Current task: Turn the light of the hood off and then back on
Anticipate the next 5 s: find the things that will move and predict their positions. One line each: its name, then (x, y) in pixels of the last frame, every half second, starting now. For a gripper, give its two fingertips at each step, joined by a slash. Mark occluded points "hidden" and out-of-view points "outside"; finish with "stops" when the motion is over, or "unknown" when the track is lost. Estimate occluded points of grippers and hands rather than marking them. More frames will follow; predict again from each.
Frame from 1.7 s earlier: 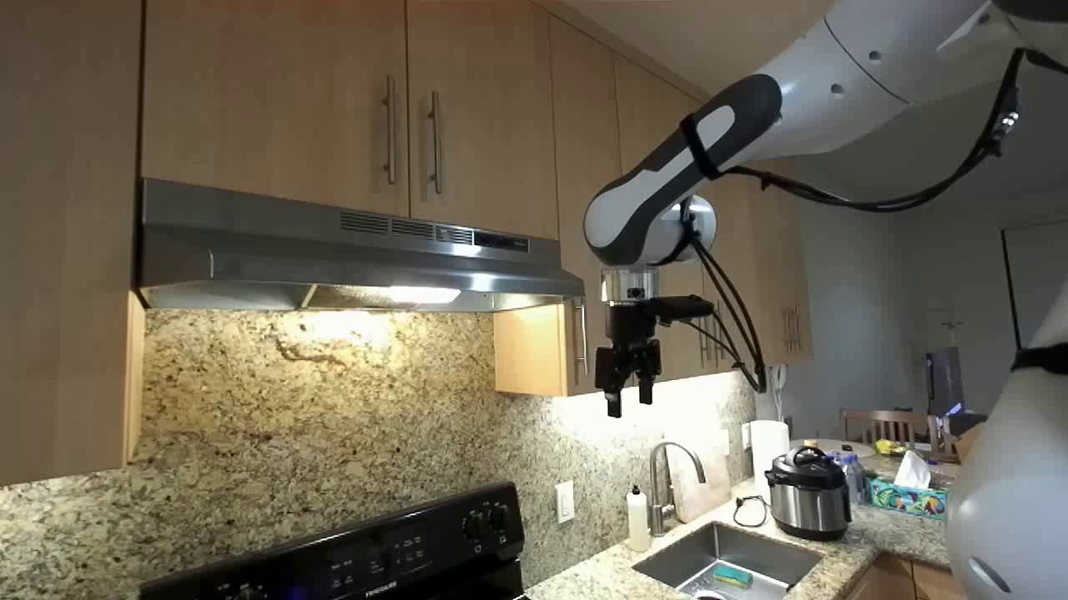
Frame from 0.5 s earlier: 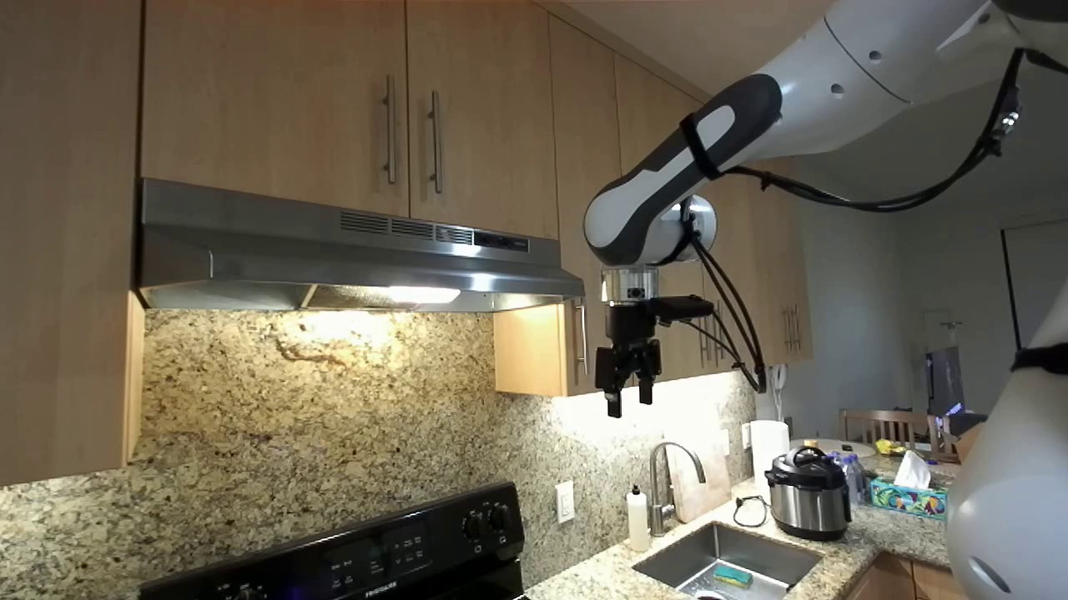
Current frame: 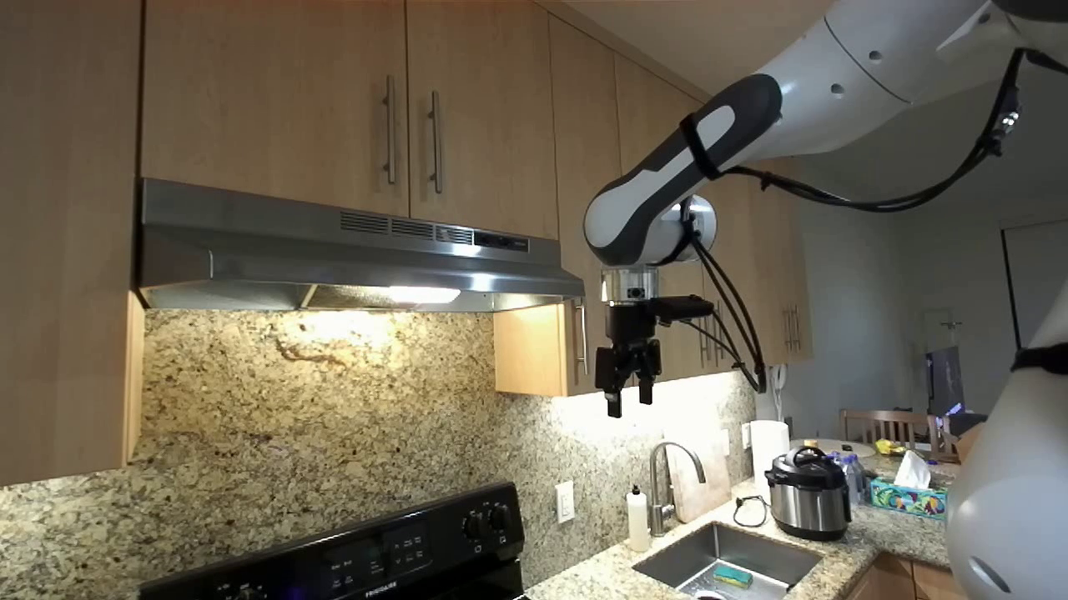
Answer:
gripper: (646, 405)/(616, 417) (646, 405)/(616, 417) (646, 405)/(616, 417) (646, 404)/(616, 417) (625, 376)/(591, 387) (630, 333)/(596, 345) (630, 281)/(599, 297) (617, 252)/(587, 270) (603, 213)/(575, 235) (597, 210)/(569, 232) (578, 206)/(545, 223)

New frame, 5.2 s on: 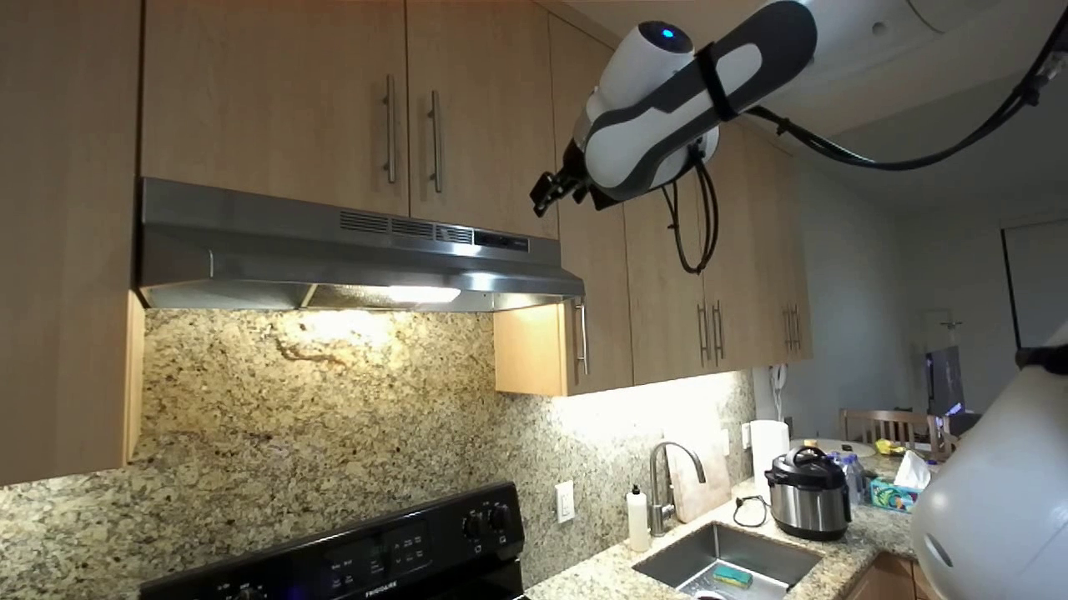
gripper: (575, 201)/(539, 213) (565, 212)/(528, 218) (553, 223)/(517, 225) (563, 226)/(528, 228) (562, 230)/(527, 233) (558, 235)/(524, 237) (553, 240)/(520, 240) (554, 247)/(523, 248) (549, 248)/(518, 248) stops

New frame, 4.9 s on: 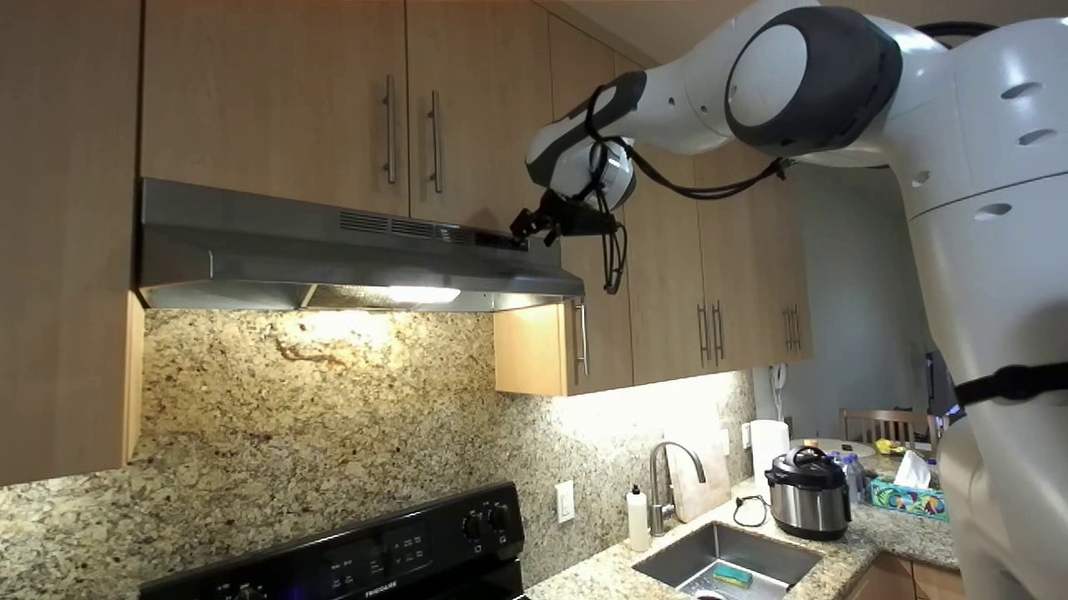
gripper: (545, 245)/(515, 247) (544, 246)/(513, 247) (545, 244)/(514, 246) (546, 239)/(515, 242) (543, 242)/(512, 245) (541, 243)/(511, 245) (541, 245)/(512, 248) (541, 245)/(512, 247) (541, 233)/(511, 235) stops

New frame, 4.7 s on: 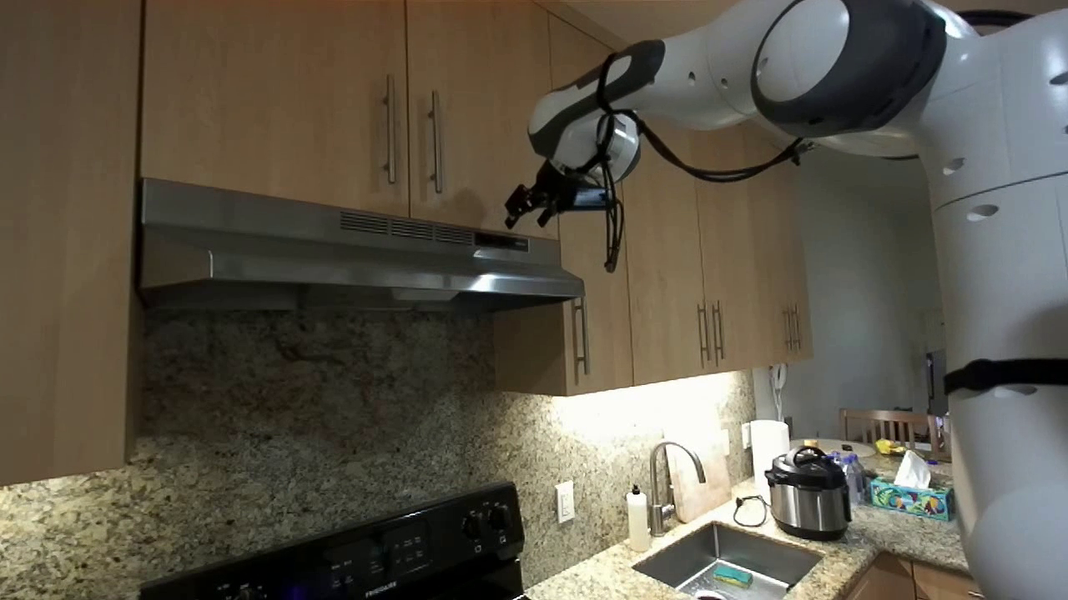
gripper: (539, 225)/(509, 226) (540, 226)/(508, 229) (538, 229)/(503, 229) (537, 239)/(501, 238) (535, 239)/(499, 239) (535, 239)/(499, 238) (536, 238)/(500, 237) (525, 232)/(490, 228) (523, 233)/(488, 229) (515, 227)/(482, 222) (512, 226)/(480, 220)

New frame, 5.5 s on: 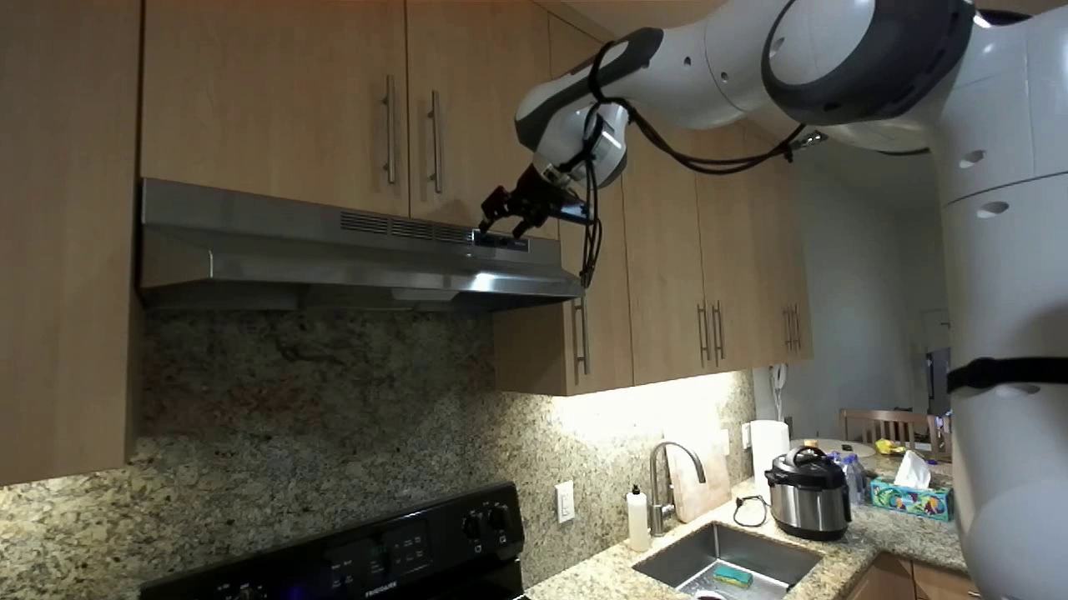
gripper: (514, 237)/(482, 231) (509, 240)/(479, 234) (509, 244)/(479, 238) (508, 244)/(479, 238) (507, 245)/(478, 239) (506, 245)/(478, 238) (496, 246)/(467, 239) (496, 245)/(468, 239) (502, 238)/(474, 232) (514, 234)/(486, 230) (534, 229)/(503, 228)

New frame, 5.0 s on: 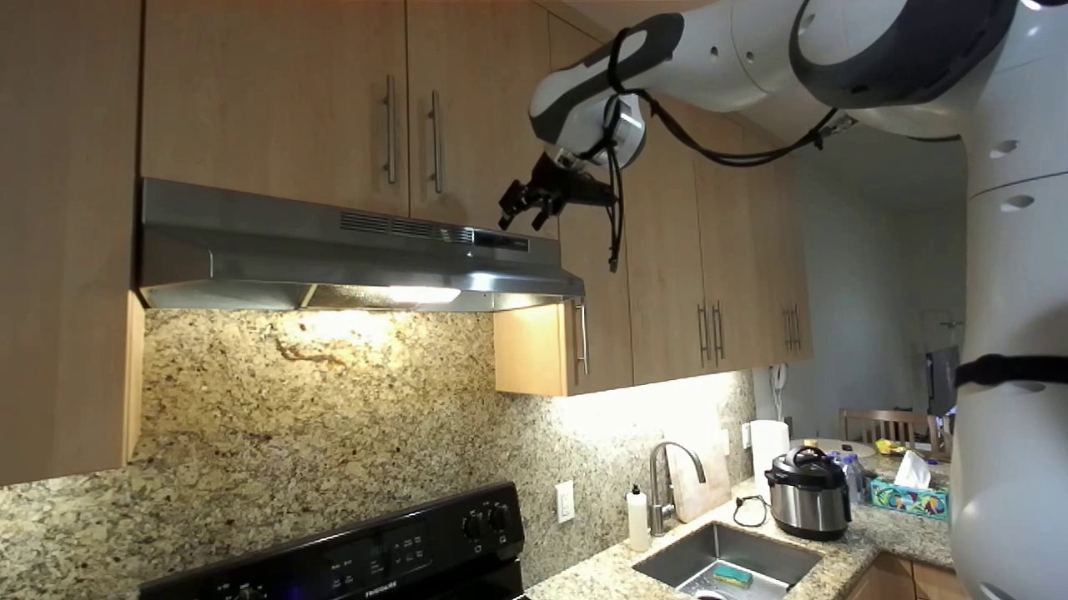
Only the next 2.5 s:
gripper: (534, 229)/(503, 228) (555, 226)/(521, 225) (575, 243)/(536, 240) (602, 290)/(560, 290) (613, 343)/(570, 344) (618, 372)/(573, 372)

